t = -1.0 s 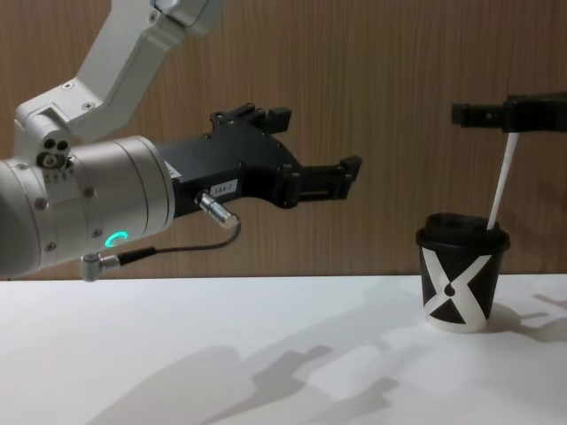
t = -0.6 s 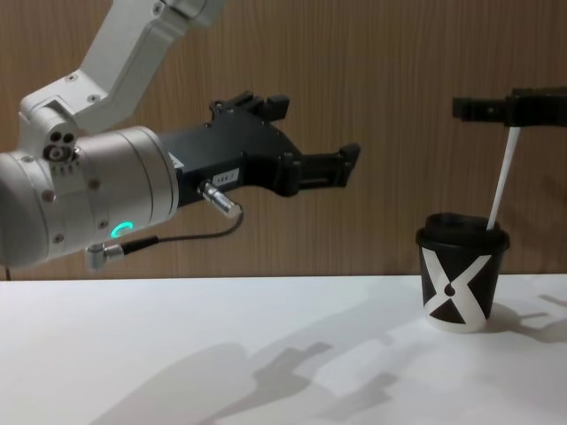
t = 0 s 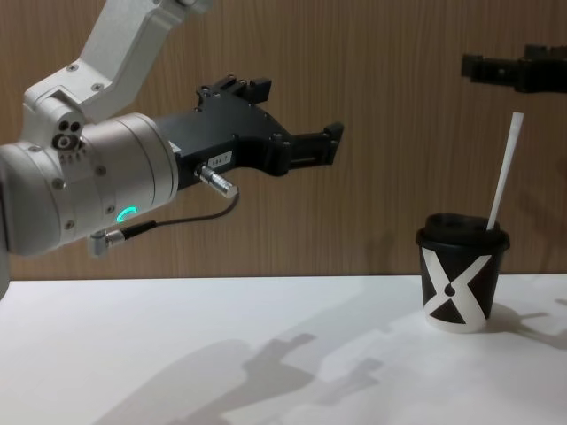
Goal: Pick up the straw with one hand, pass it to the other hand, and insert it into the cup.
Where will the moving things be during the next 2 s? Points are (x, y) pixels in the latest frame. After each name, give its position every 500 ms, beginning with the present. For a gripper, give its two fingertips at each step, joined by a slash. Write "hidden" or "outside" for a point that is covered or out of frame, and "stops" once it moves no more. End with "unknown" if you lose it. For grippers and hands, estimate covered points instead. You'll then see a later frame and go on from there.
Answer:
left gripper: (268, 87)/(339, 131) (261, 87)/(332, 128) (267, 82)/(338, 123) (274, 81)/(345, 123) (277, 80)/(348, 121)
right gripper: (464, 66)/(527, 56) (457, 66)/(519, 55) (445, 80)/(505, 67) (432, 87)/(493, 74) (423, 97)/(483, 83)

